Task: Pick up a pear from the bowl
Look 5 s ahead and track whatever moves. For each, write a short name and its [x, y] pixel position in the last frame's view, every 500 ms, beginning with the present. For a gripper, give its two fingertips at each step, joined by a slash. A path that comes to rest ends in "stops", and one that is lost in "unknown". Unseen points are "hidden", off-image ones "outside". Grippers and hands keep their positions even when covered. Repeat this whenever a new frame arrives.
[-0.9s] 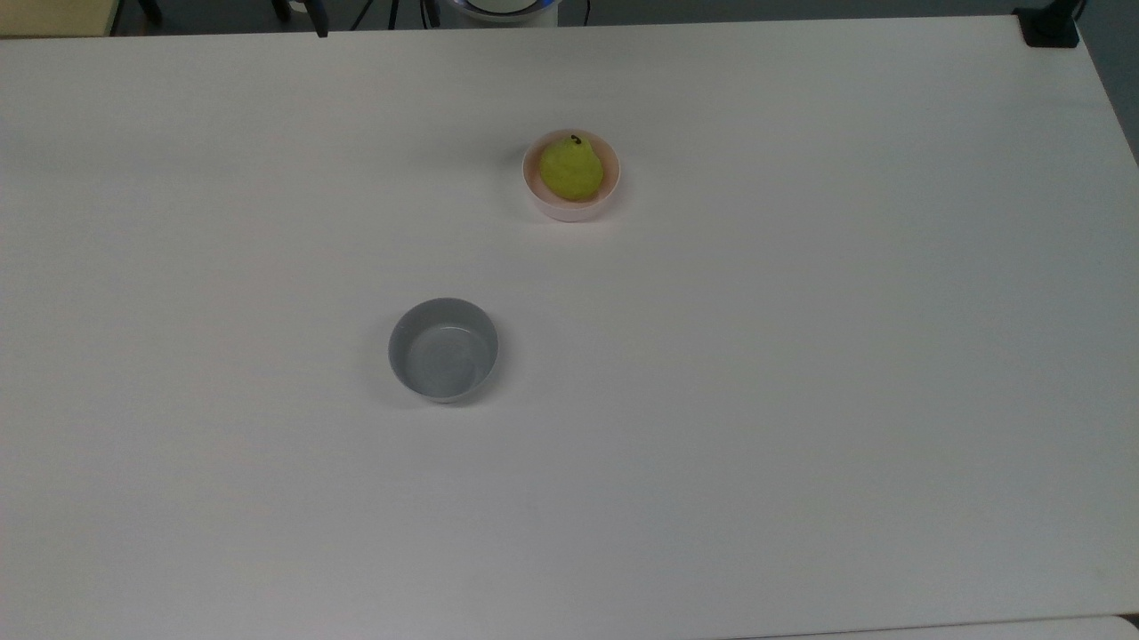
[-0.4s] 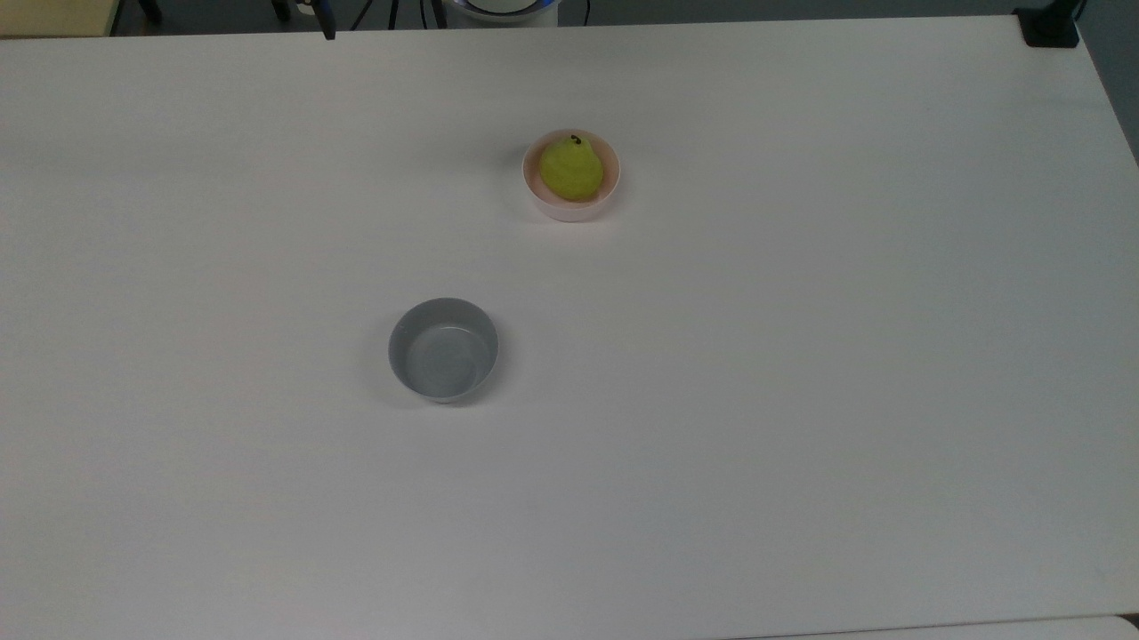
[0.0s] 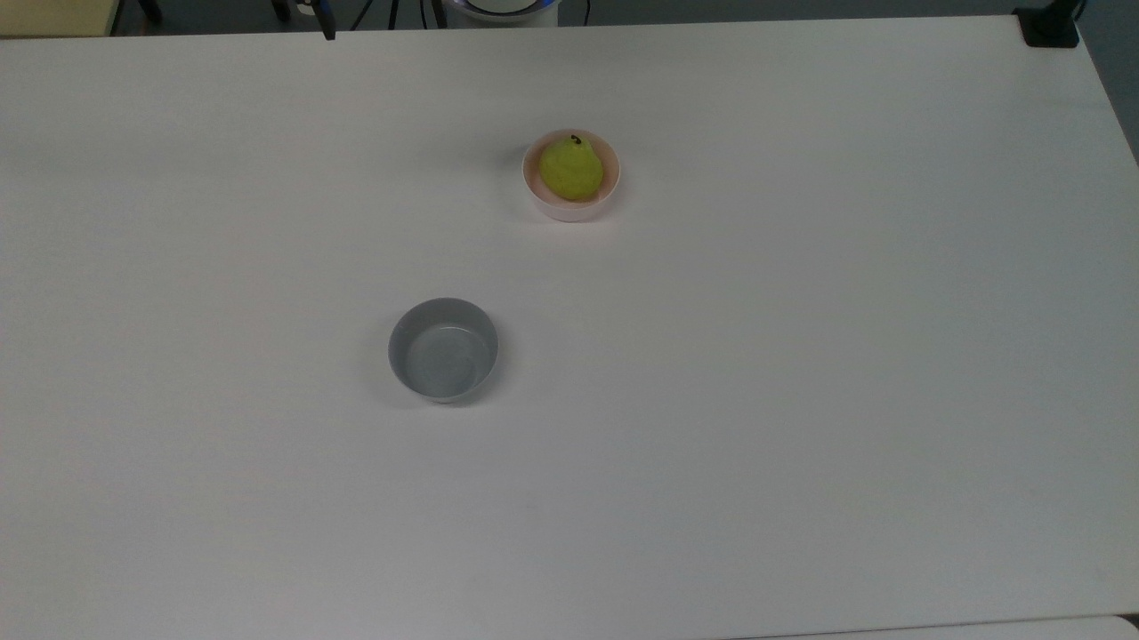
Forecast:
green pear: [571, 169] [571, 169] [571, 169] [571, 169] [571, 169] [571, 169] [570, 169] [568, 164] [571, 142] [534, 99] [482, 76]
robot gripper: [331, 37]/[443, 27] [340, 52]/[447, 18] [413, 78]/[505, 37] [485, 111]/[569, 76] [524, 147]/[600, 117] [532, 173]/[601, 144] [540, 177]/[597, 155] [547, 167]/[593, 152] [549, 146]/[598, 131] [506, 100]/[566, 89] [448, 76]/[514, 69]

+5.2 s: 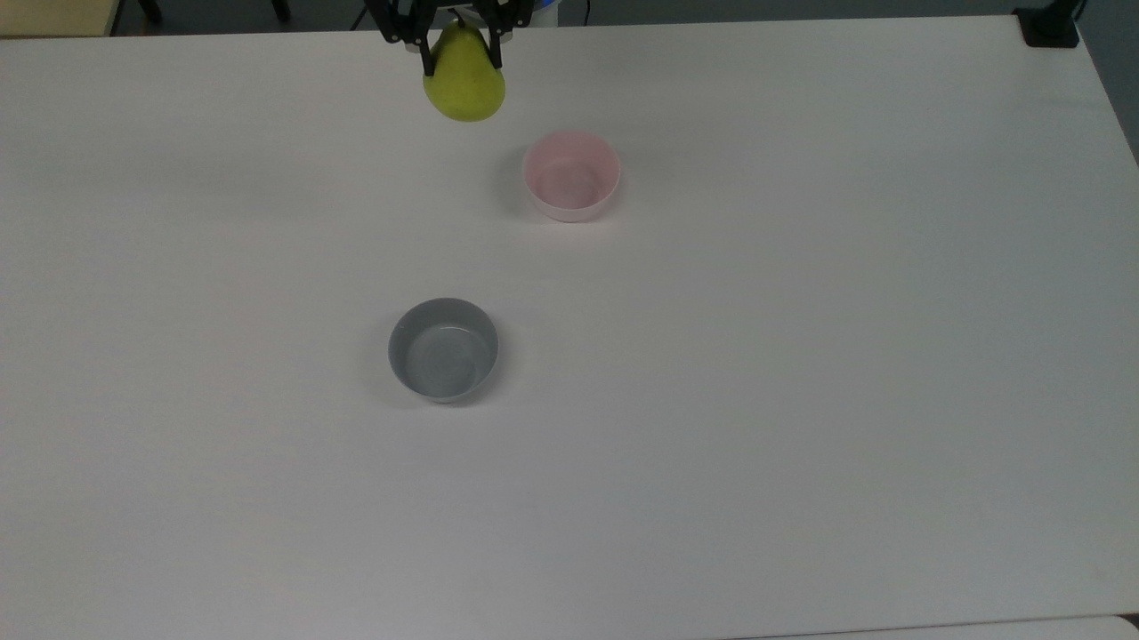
green pear: [464, 75] [365, 106] [268, 151] [229, 223] [228, 266] [226, 282] stops
robot gripper: [429, 75]/[496, 68] [329, 109]/[398, 96] [231, 153]/[298, 145] [192, 225]/[253, 219] [190, 267]/[247, 262] [185, 279]/[247, 275] [167, 265]/[258, 259] [190, 191]/[288, 188] [244, 63]/[351, 63] [313, 36]/[421, 32] [340, 63]/[452, 56]

